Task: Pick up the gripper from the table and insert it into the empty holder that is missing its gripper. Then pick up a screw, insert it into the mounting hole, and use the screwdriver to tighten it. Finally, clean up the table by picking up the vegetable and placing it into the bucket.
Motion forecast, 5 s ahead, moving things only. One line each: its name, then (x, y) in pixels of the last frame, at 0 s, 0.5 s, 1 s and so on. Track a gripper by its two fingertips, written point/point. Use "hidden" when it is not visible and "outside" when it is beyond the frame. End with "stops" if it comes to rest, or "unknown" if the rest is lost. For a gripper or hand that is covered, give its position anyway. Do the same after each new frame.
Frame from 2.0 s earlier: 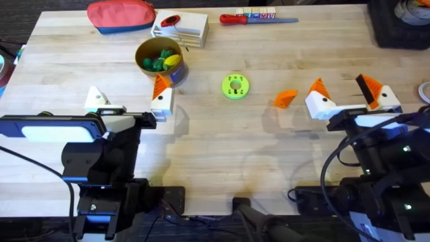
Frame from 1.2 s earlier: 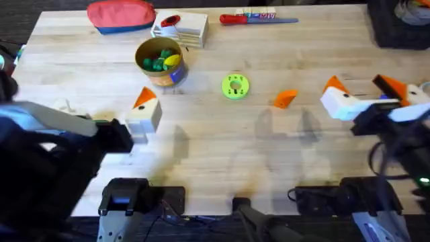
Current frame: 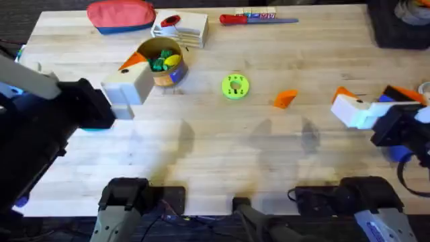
left gripper: (35, 63)/(136, 52) (66, 44)/(159, 40) (165, 79)/(222, 103) (174, 89)/(227, 115) stops
right gripper: (340, 87)/(388, 86) (327, 122)/(372, 121) (327, 122)/(372, 121) (327, 122)/(372, 121) (330, 113)/(375, 112) (332, 104)/(378, 104) (333, 95)/(377, 96) (318, 87)/(349, 91) (278, 106)/(295, 89) (280, 110)/(290, 87) (282, 105)/(287, 94)

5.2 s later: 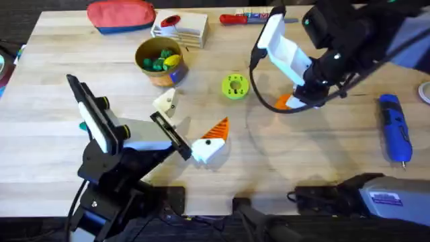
orange gripper finger piece: (286, 99) (274, 92) (236, 99) (218, 104) (207, 107) (199, 107) (195, 108) (193, 108) (191, 107) (191, 108) (196, 110)
left gripper: (174, 88)/(228, 116) (177, 89)/(230, 120) (182, 92)/(233, 127) (185, 93)/(235, 131) (187, 95)/(236, 134) (188, 95)/(236, 135) (188, 95)/(236, 135) (187, 95)/(236, 133) (186, 95)/(235, 131) (187, 95)/(235, 132) (216, 104)/(238, 138)
right gripper: (282, 103)/(286, 97) (274, 95)/(275, 89) (236, 99)/(239, 103) (219, 102)/(224, 109) (209, 103)/(215, 112) (202, 103)/(207, 112) (196, 104)/(201, 113) (191, 104)/(197, 112) (189, 103)/(194, 111) stops

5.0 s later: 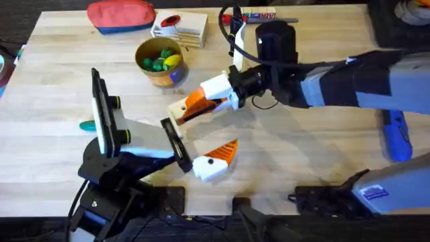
right gripper: (185, 104)/(196, 113) (203, 62)/(215, 75) (220, 20)/(235, 37) (232, 85)/(247, 71) (231, 94)/(239, 84) (233, 93)/(237, 89) (234, 93)/(237, 90) (229, 89)/(231, 87) (220, 83)/(223, 81) (204, 88)/(208, 86) (185, 108)/(188, 106)

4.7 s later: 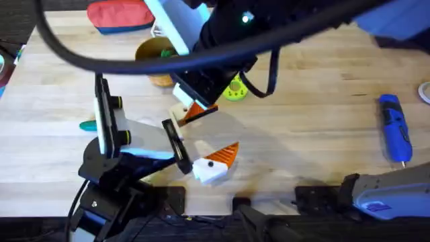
orange gripper finger piece: (198, 111) (198, 111) (198, 111) (198, 111) (198, 111) (198, 111) (198, 111) (198, 111) (198, 111) (199, 112) (205, 121)
small black screw: hidden hidden hidden hidden hidden hidden hidden (185, 109) (185, 109) (186, 110) (190, 120)
left gripper: (218, 107)/(239, 142) (218, 107)/(239, 142) (218, 107)/(239, 142) (218, 107)/(239, 142) (218, 107)/(239, 142) (218, 107)/(239, 142) (218, 107)/(239, 142) (218, 107)/(239, 142) (218, 107)/(239, 142) (218, 108)/(237, 140) (223, 117)/(231, 130)
right gripper: (187, 107)/(190, 106) (183, 109)/(187, 107) (183, 110)/(187, 108) (183, 110)/(187, 108) (183, 110)/(187, 108) (180, 115)/(190, 105) (176, 121)/(198, 96) (221, 115)/(245, 85) (274, 136)/(295, 99) (296, 152)/(314, 112) (294, 155)/(311, 116)

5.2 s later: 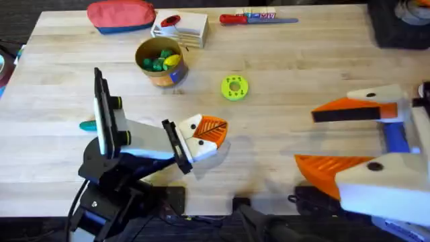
blue electric screwdriver: (396, 130) (396, 130) (396, 130) (396, 130) (396, 130) (395, 130) (390, 127) (395, 106) (403, 56) (349, 30) (245, 49)
right gripper: (294, 155)/(312, 116) (310, 122)/(349, 120) (335, 117)/(375, 118) (360, 111)/(400, 116) (377, 108)/(418, 116) (368, 113)/(406, 120) (376, 110)/(402, 117) (389, 85)/(412, 95) (413, 24)/(425, 33) (359, 7)/(380, 1) (234, 41)/(256, 11)

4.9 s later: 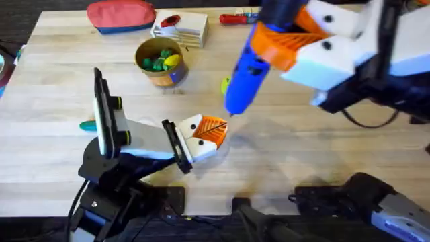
blue electric screwdriver: (261, 47) (180, 57) (185, 65) (185, 66) (186, 68) (190, 58) (199, 30) (263, 15) hidden (277, 62) hidden
right gripper: (252, 37)/(275, 7) (161, 59)/(179, 28) (167, 70)/(183, 34) (167, 72)/(184, 36) (168, 74)/(184, 38) (172, 63)/(190, 27) (179, 34)/(205, 0) (249, 7)/(265, 0) (274, 47)/(286, 28) (273, 74)/(278, 48) (271, 83)/(280, 42)

